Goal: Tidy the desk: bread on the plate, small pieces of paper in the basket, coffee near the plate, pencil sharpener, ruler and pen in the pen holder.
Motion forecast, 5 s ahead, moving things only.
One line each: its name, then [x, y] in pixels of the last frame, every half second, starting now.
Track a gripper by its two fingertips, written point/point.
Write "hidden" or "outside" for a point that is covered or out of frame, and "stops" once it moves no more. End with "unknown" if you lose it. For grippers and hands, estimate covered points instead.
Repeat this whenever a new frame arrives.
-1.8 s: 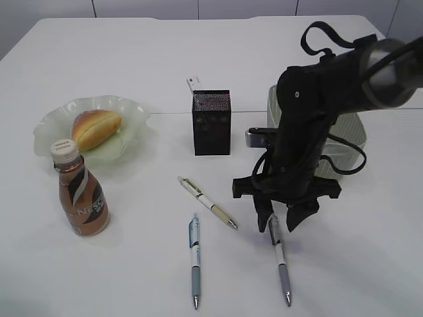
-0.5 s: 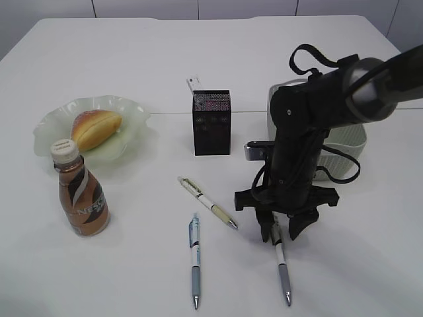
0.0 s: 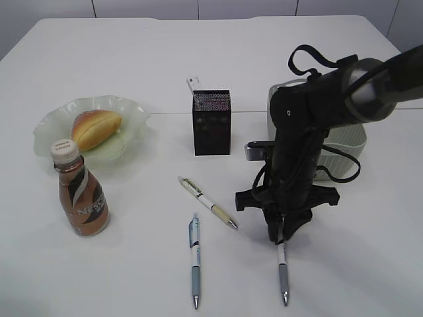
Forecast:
grey and white pen: [282, 260] [284, 248] [256, 150] [223, 70] [213, 52] [218, 63] [213, 90] [206, 114] [206, 114] hidden hidden
robot's right gripper: [272, 238]/[284, 237] [274, 230]/[280, 230] [250, 134]/[257, 133] [219, 32]/[225, 33] [209, 34]/[215, 34] [215, 48]/[221, 47] [208, 65]/[220, 62] [217, 47]/[238, 44] [225, 56]/[245, 50] [212, 109]/[232, 102] [182, 128]/[201, 122]

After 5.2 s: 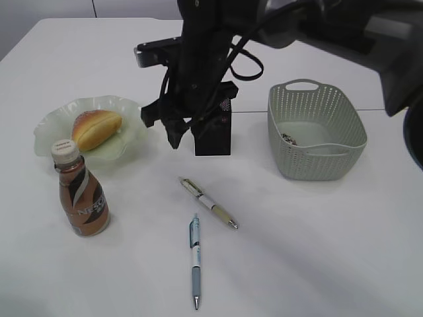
beige and white pen: [208, 203] [208, 203] [208, 203] [205, 205] [201, 188] [205, 158] [232, 142] [229, 71] [214, 65] [201, 59] [213, 80]
robot's right gripper: [174, 143]/[193, 135] [179, 183]/[196, 174] [184, 199]/[201, 190] [187, 200]/[199, 193] [191, 192]/[194, 191] [193, 143]/[196, 142] [220, 139]/[224, 137] [229, 42]/[232, 42] [208, 39]/[211, 39] [201, 48]/[204, 47] [209, 63]/[216, 61]

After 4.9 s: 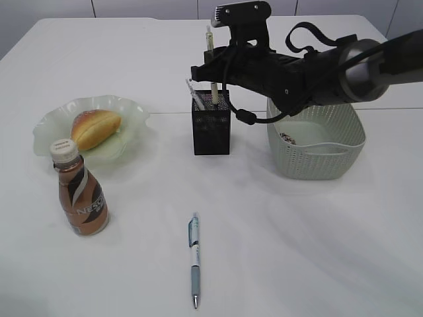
beige and white pen: [212, 71] [214, 108] hidden hidden hidden hidden hidden hidden hidden hidden hidden
robot's right gripper: [210, 59]/[214, 58] [208, 66]/[219, 64] [228, 65]/[242, 63] [206, 120]/[224, 122] [183, 204]/[203, 206] [177, 218]/[196, 219] [182, 232]/[200, 232] [184, 240]/[201, 239] [182, 237]/[199, 236] [183, 239]/[200, 238] [185, 239]/[196, 238]

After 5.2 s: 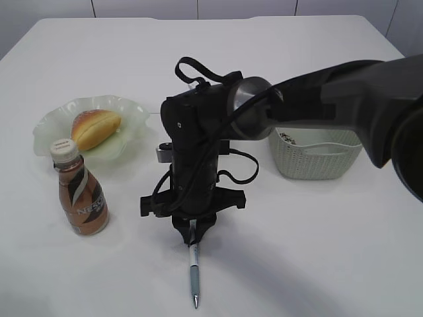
blue and white pen: [194, 260] [196, 249] [197, 188] [221, 69] [207, 51] [207, 53] [209, 76] [211, 100] [212, 114] stops
robot's right gripper: [187, 239]/[194, 238] [189, 233]/[193, 232] [192, 171]/[196, 171] [220, 44]/[224, 44] [208, 19]/[211, 19] [208, 29]/[211, 29] [206, 54]/[209, 53] [210, 73]/[214, 72] [213, 67]/[232, 62] [251, 107]/[270, 102] [289, 108]/[308, 101]

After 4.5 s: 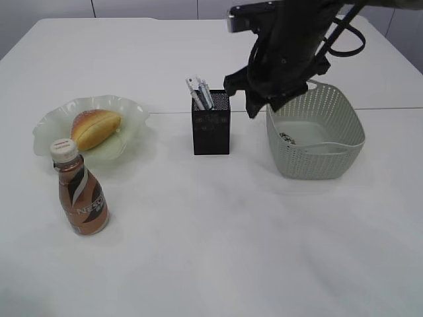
robot's right gripper: [252, 110]/[271, 105] [291, 108]/[311, 101] [376, 99]/[400, 89] outside outside stops

